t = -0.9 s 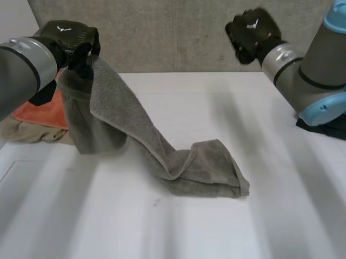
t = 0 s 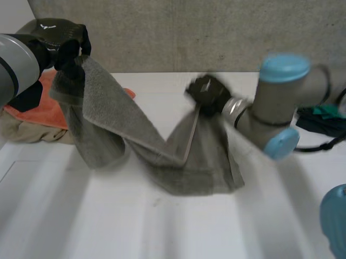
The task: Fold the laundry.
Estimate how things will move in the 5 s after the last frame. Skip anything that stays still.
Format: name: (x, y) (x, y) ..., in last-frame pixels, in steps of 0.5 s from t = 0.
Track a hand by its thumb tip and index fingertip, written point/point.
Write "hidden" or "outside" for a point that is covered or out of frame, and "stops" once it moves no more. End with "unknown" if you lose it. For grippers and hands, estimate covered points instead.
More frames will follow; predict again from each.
gray towel: (146, 135) (149, 135) (152, 136) (156, 136) (168, 132) (181, 115) (181, 94) (187, 31) (177, 99) (169, 122) (171, 115)
left robot hand: (81, 74)/(86, 56) (79, 110)/(87, 89) (76, 146)/(88, 121) (79, 178)/(94, 150) (98, 186)/(113, 159) (96, 146)/(105, 136) (86, 59)/(93, 53) outside (96, 150)/(105, 139) (97, 159)/(109, 138) (121, 167)/(132, 145)
right robot hand: (202, 112)/(195, 103) (217, 116)/(210, 106) (232, 120)/(226, 109) (243, 117)/(237, 106) (242, 89)/(237, 80) (263, 73)/(257, 65) (278, 33)/(272, 25) outside (261, 147)/(255, 136) (255, 128)/(249, 118) (244, 98)/(239, 89)

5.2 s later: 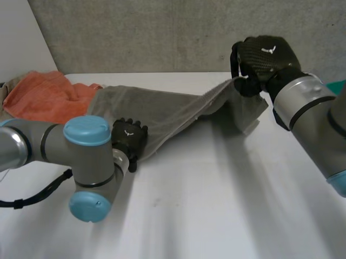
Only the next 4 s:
gray towel: (173, 112) (212, 103) (194, 114) (177, 125) (171, 119) (169, 108) (169, 121) (174, 141) (180, 162)
left robot hand: (132, 170)/(142, 148) (107, 139)/(110, 125) (86, 111)/(92, 96) (65, 83)/(74, 68) (72, 97)/(81, 82) (86, 121)/(93, 108) (86, 135)/(94, 121) (84, 147)/(94, 134) (80, 158)/(92, 146)
right robot hand: (240, 86)/(235, 76) (263, 40)/(258, 29) (275, 55)/(269, 43) (288, 70)/(281, 57) (276, 92)/(269, 80) (258, 115)/(251, 105) (260, 137)/(254, 127) (274, 149)/(266, 139) (291, 158)/(280, 148)

